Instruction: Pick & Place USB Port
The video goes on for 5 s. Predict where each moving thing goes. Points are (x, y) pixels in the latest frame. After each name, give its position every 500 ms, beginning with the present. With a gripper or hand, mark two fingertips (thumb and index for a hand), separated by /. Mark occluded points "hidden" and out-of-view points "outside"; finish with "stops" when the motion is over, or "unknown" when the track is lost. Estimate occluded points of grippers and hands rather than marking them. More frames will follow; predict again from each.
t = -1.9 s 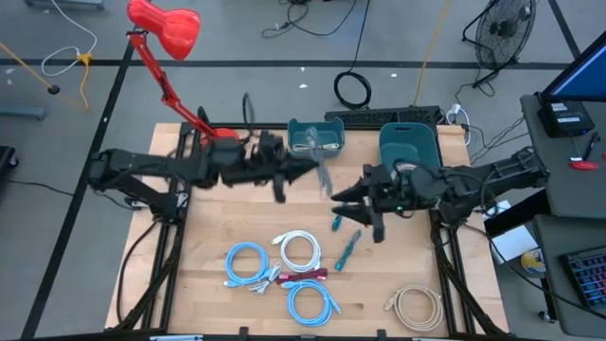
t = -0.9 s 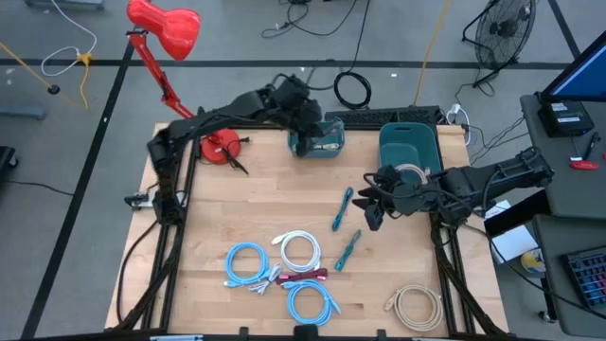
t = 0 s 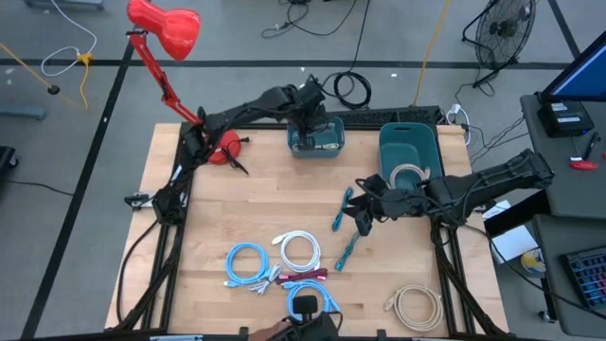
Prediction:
human hand: (282, 336)/(288, 323) (285, 337)/(292, 325) (288, 337)/(296, 325) (294, 331)/(295, 321) outside outside outside outside outside outside outside
robot's left gripper: (312, 130)/(312, 130) (313, 140)/(313, 140) (314, 146)/(314, 146) (315, 142)/(315, 144) (322, 124)/(323, 130) (328, 140)/(329, 146) (313, 189)/(312, 195) (306, 192)/(306, 199) (309, 191)/(312, 199) (313, 207)/(313, 208) (296, 215)/(296, 216)

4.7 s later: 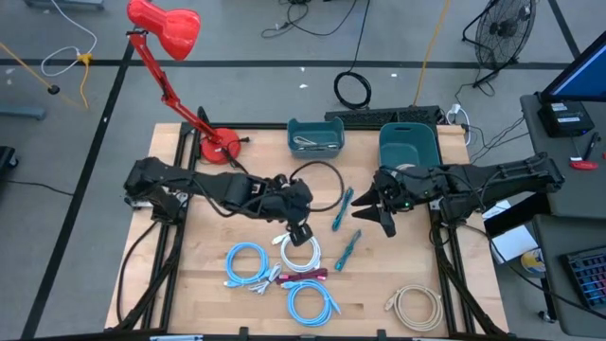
white coiled cable: (299, 251) (299, 251) (299, 251) (299, 251) (299, 251) (299, 251) (299, 251) (299, 251) (299, 251) (302, 251) (302, 233)
robot's left gripper: (310, 210)/(311, 211) (281, 218)/(281, 219) (264, 221)/(265, 222) (262, 222)/(263, 223) (247, 230)/(247, 231) (244, 227)/(245, 229) (239, 228)/(239, 230) (233, 229)/(233, 232) (231, 235)/(232, 238) stops
robot's right gripper: (352, 213)/(352, 205) (354, 214)/(355, 205) (345, 219)/(347, 211) (332, 228)/(333, 222) (334, 234)/(335, 228) (321, 229)/(323, 221) (308, 231)/(310, 222) (310, 238)/(313, 230) (306, 237)/(309, 229) (309, 240)/(313, 233) (312, 225)/(313, 224)

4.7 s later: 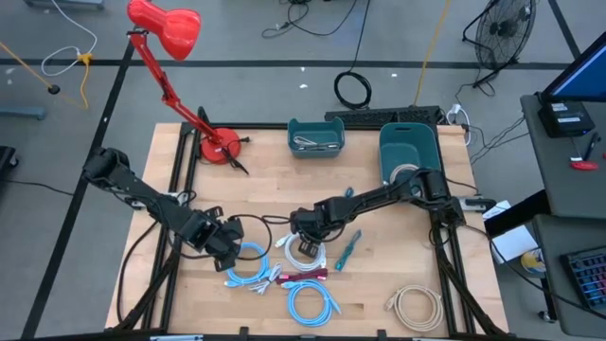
white coiled cable: (304, 251) (301, 221) (361, 155) (404, 156) stops
robot's left gripper: (229, 239)/(229, 242) (230, 238)/(230, 240) (230, 238)/(231, 240) (230, 238)/(230, 240) (228, 241)/(229, 243) (222, 245)/(222, 247) (219, 246)/(220, 249) (224, 240)/(225, 242) (227, 236)/(227, 238) (239, 248)/(239, 252) (241, 231)/(241, 244)
robot's right gripper: (313, 236)/(314, 234) (312, 205)/(313, 204) (380, 149)/(381, 148) (425, 146)/(426, 146) (419, 152)/(420, 151) (424, 151)/(426, 150) (416, 152)/(425, 150) (390, 138)/(398, 136) (349, 141)/(355, 137) (344, 191)/(349, 185) (377, 231)/(382, 225)

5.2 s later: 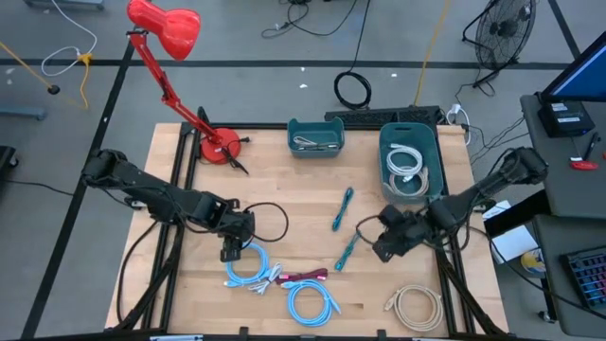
light blue coiled cable: (247, 264) (247, 264) (247, 264) (257, 252) (269, 222) (292, 191) (337, 172) (350, 157) (351, 153) (343, 149) (344, 141)
small white bundled cable: (267, 279) (267, 279) (267, 279) (280, 267) (287, 261) stops
robot's left gripper: (241, 231)/(242, 244) (247, 240)/(247, 253) (248, 243)/(248, 253) (250, 241)/(251, 242) (255, 209)/(256, 209) (282, 181)/(282, 181) (328, 162)/(328, 163) (336, 149)/(337, 149) (334, 141)/(335, 142) (324, 131)/(325, 132) (314, 127)/(317, 130)
robot's right gripper: (376, 243)/(382, 238) (372, 255)/(377, 250) (367, 258)/(372, 254) (366, 258)/(368, 256) (362, 255)/(362, 255) (357, 220)/(357, 220) (381, 190)/(381, 190) (398, 166)/(402, 163) (364, 156)/(378, 149) (351, 148)/(361, 145) (361, 144)/(362, 143)

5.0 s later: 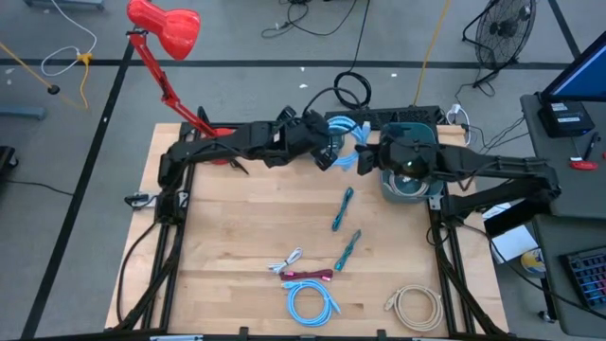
light blue coiled cable: (344, 141) (359, 135) (390, 146) (400, 155) (398, 156) (398, 159) stops
robot's left gripper: (314, 127)/(317, 130) (305, 130)/(306, 131) (273, 118)/(274, 120) (274, 123)/(275, 125) (271, 131)/(272, 133) (271, 133)/(272, 135) (272, 135)/(273, 137) (272, 135)/(273, 137) (273, 135)/(274, 137) (270, 131)/(272, 133) (265, 128)/(266, 130)
robot's right gripper: (361, 144)/(362, 143) (371, 135)/(372, 135) (401, 152)/(403, 152) (412, 152)/(414, 152) (410, 152)/(412, 152) (414, 158)/(416, 158) (425, 152)/(427, 153) (421, 155)/(427, 156) (393, 143)/(398, 145) (359, 148)/(360, 147) (341, 211)/(342, 208)

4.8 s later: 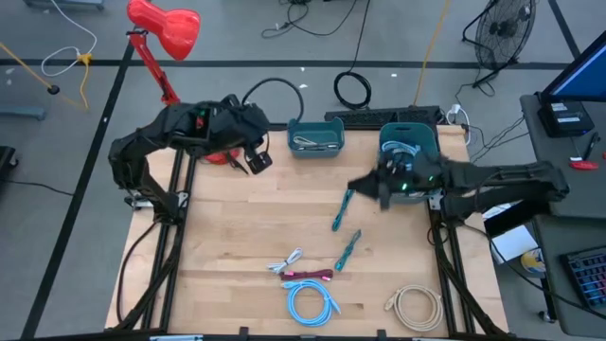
teal bundled cable: (343, 209) (343, 209) (343, 209) (343, 209) (343, 209) (331, 207) (325, 206) (325, 206) (319, 209) (312, 201) (312, 175)
robot's left gripper: (267, 130)/(268, 132) (265, 130)/(266, 132) (267, 139)/(268, 141) (269, 149)/(269, 150) (268, 163)/(268, 165) (256, 154)/(257, 156) (253, 151)/(253, 153) (252, 149)/(253, 151) (252, 154)/(252, 156) (249, 154)/(250, 156) (233, 137)/(234, 139)
robot's right gripper: (348, 185)/(348, 182) (346, 217)/(350, 215) (345, 200)/(349, 201) (345, 204)/(352, 205) (338, 208)/(346, 208) (335, 211)/(339, 211) (325, 204)/(331, 205) (326, 195)/(333, 197) (316, 204)/(319, 205) (308, 199)/(308, 199) (297, 157)/(298, 157)

